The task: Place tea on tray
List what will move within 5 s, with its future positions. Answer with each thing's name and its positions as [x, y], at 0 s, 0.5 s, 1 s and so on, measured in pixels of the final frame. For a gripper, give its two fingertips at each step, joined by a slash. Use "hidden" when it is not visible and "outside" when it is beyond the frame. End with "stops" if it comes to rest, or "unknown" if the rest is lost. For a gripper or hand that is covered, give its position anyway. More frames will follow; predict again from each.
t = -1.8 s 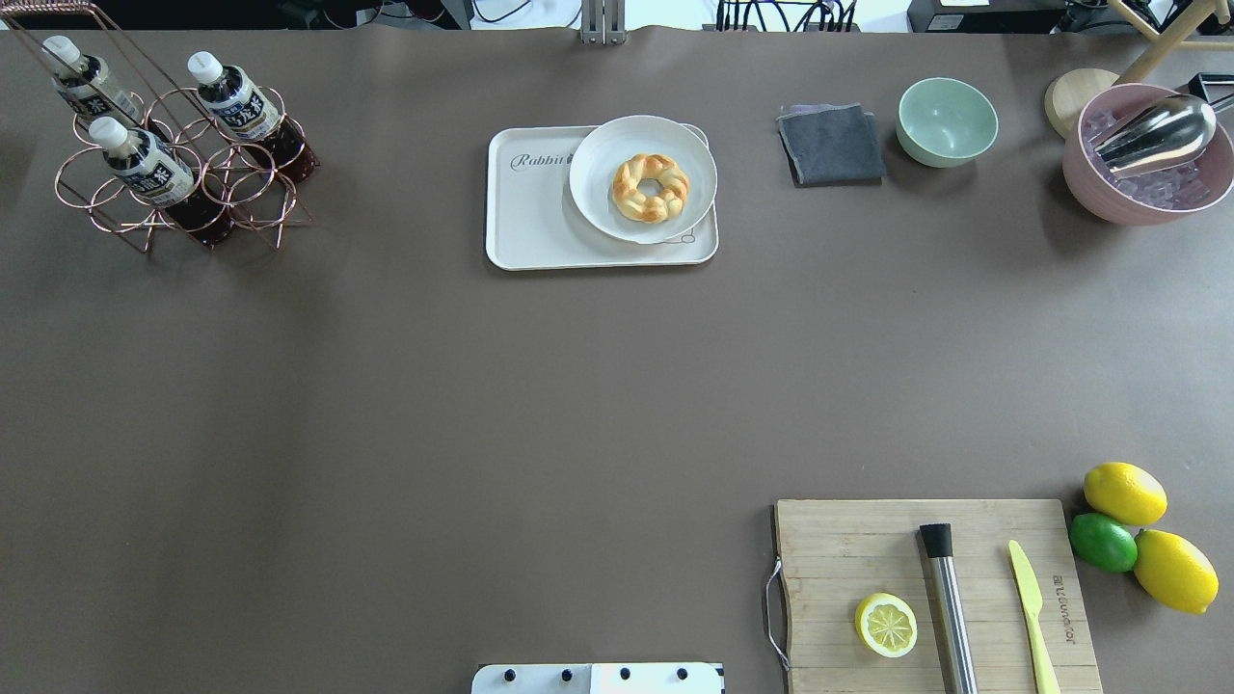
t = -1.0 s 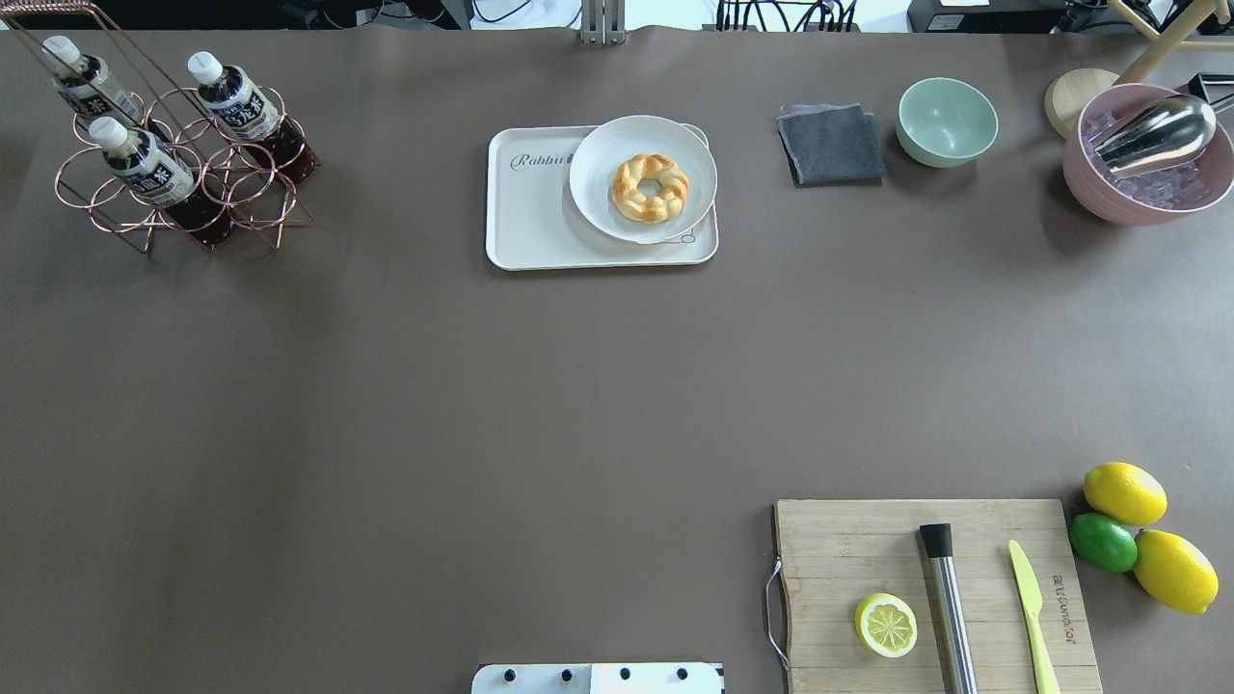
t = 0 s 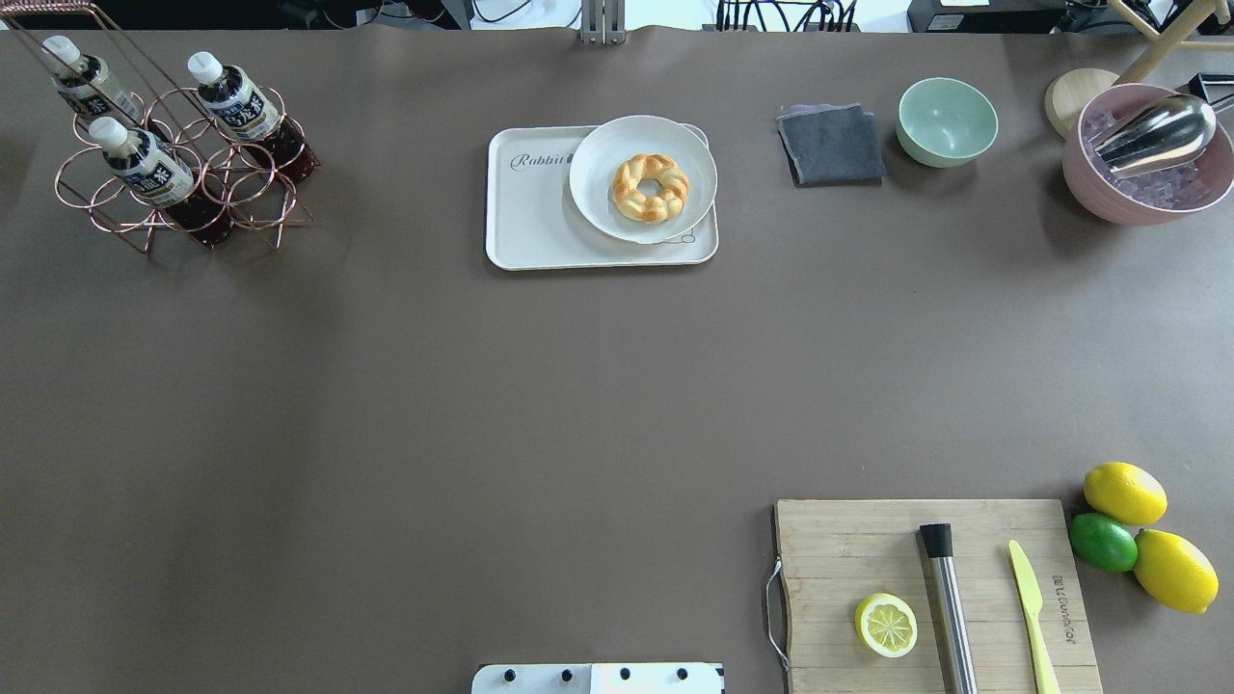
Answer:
robot's left gripper: outside outside outside outside outside outside/[14, 125] [5, 126]/[83, 133] [55, 142]/[131, 154] [94, 136]/[160, 148] [87, 127]/[151, 142] [87, 125]/[145, 139]
robot's right gripper: outside outside outside outside [1149, 224]/[1219, 204] [977, 219]/[1043, 199] [892, 237]/[959, 217] stops

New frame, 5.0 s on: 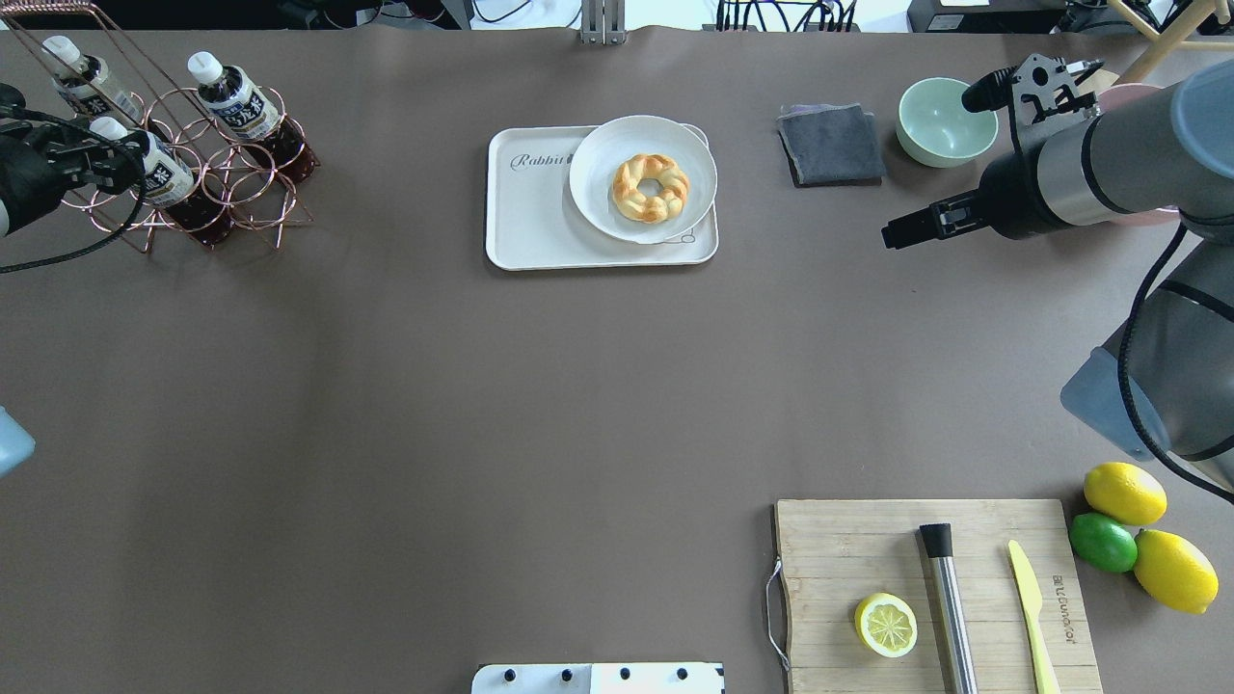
dark tea bottle with white cap: [164, 183] [159, 174] [125, 145] [89, 114] [44, 99] [126, 104] [256, 135] [435, 238] [536, 328] [561, 355] [562, 360]
robot's left gripper: [87, 125]/[145, 139] [98, 118]/[127, 124] [43, 77]/[72, 83] outside/[15, 31] outside outside [152, 33]/[185, 34] [410, 166]/[444, 171] [519, 266]/[552, 271] [544, 303]/[576, 307] [543, 311]/[574, 315]
robot's right gripper: [885, 239]/[953, 217] [886, 239]/[953, 218] [886, 239]/[953, 217] [887, 239]/[955, 218] [889, 240]/[956, 219] [882, 238]/[950, 216] [848, 237]/[915, 213] [793, 234]/[862, 210] [782, 232]/[851, 207] stops

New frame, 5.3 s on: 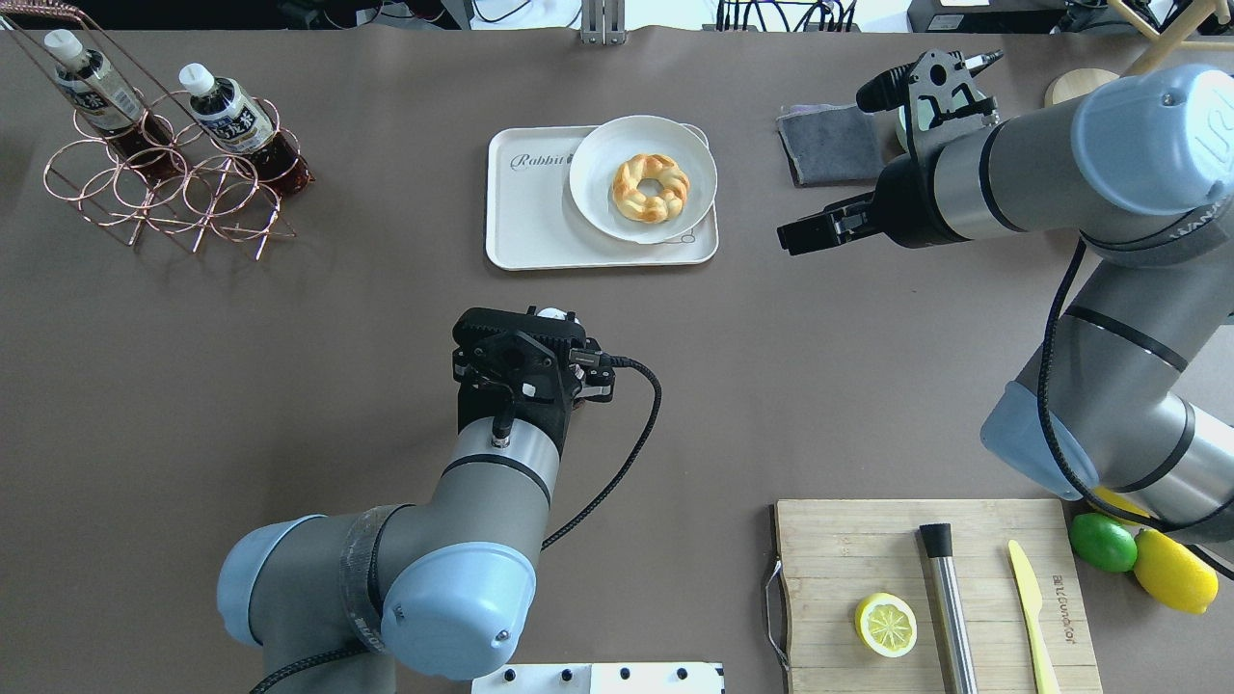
robot's left gripper: [540, 312]/[571, 317] [515, 306]/[593, 317] [438, 273]/[535, 292] [288, 220]/[380, 240] [65, 185]/[152, 221] [43, 197]/[124, 234] [41, 198]/[121, 234] stops
robot's right gripper: [782, 238]/[851, 212] [777, 239]/[846, 212] [731, 247]/[802, 219] [619, 275]/[697, 249] [560, 326]/[644, 293] [557, 351]/[638, 310] [535, 366]/[617, 325] [516, 368]/[599, 326] [513, 341]/[589, 305] [516, 326]/[586, 294] [525, 324]/[578, 301]

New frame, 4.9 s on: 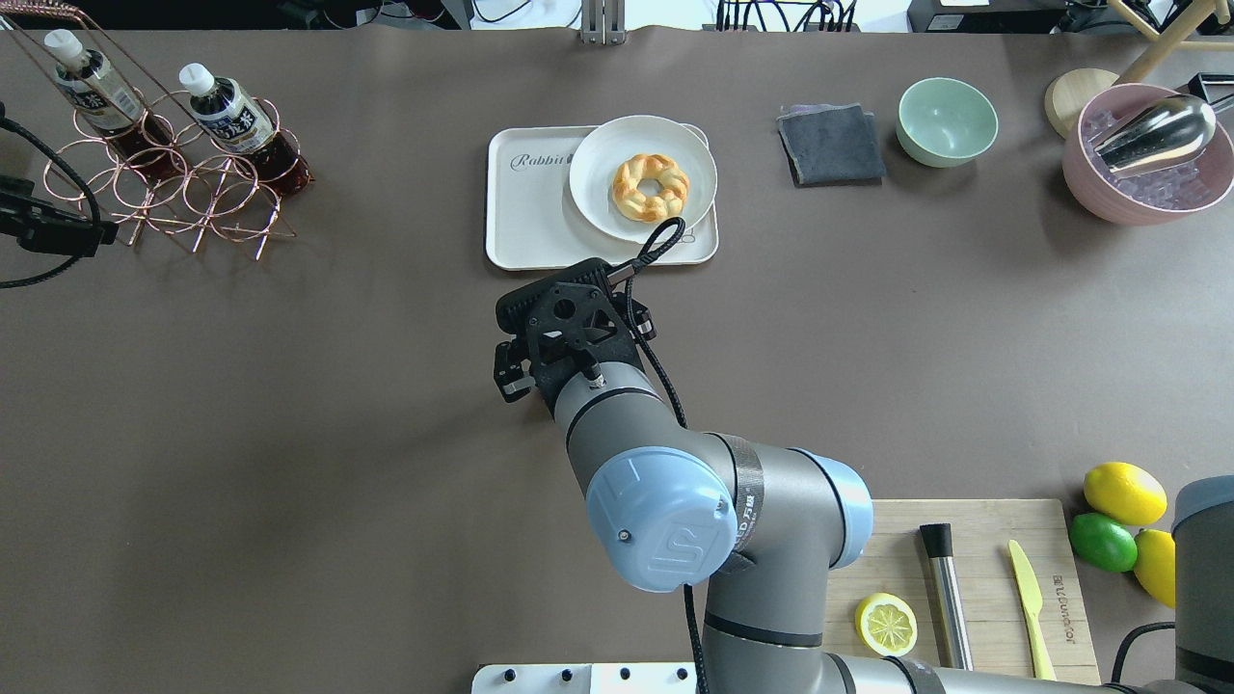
dark tea bottle with white cap: hidden hidden hidden [526, 287] [518, 182] [520, 140] [536, 149] stops
robot's left gripper: [34, 194]/[112, 234] [33, 193]/[111, 232] [28, 191]/[106, 230] outside/[71, 223] outside outside outside outside outside outside outside
robot's right gripper: [525, 323]/[580, 298] [524, 334]/[573, 314] [523, 325]/[553, 313] [506, 236]/[538, 226] [490, 115]/[521, 108] [494, 79]/[522, 74] [514, 95]/[541, 89] [510, 104]/[545, 97] [525, 92]/[601, 79] [774, 125]/[850, 120] [1105, 160]/[1186, 147]

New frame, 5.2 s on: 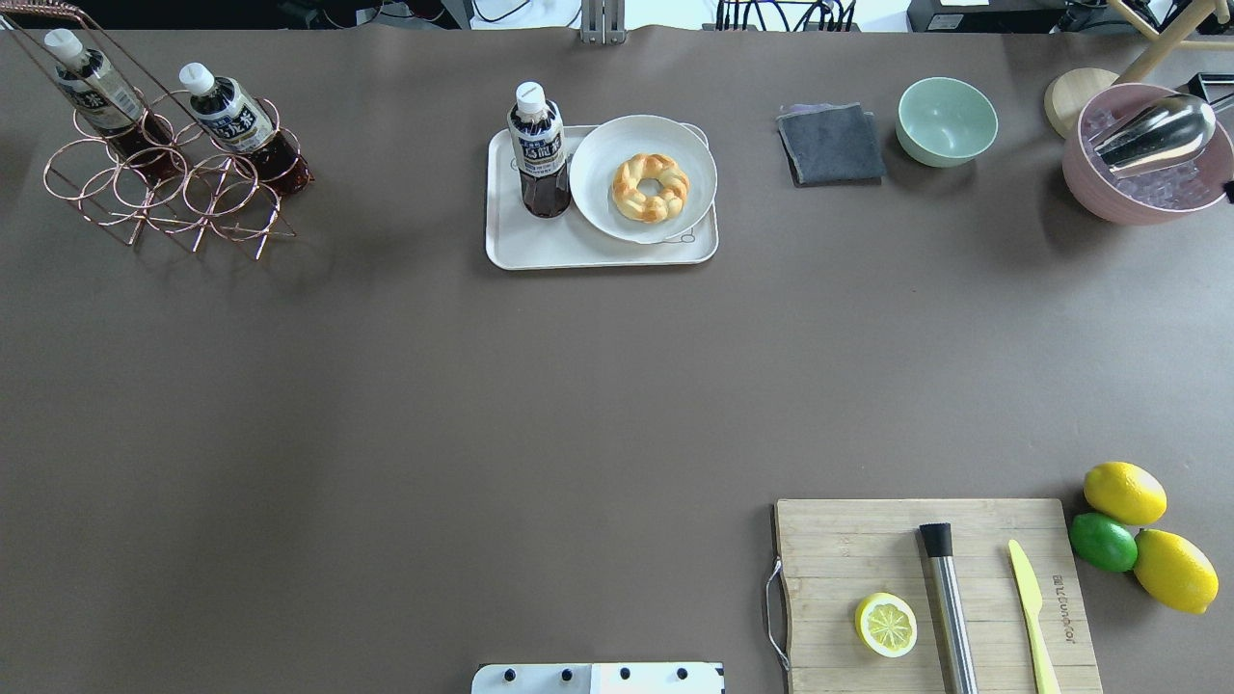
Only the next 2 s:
robot's right gripper: [1226, 195]/outside outside outside stops

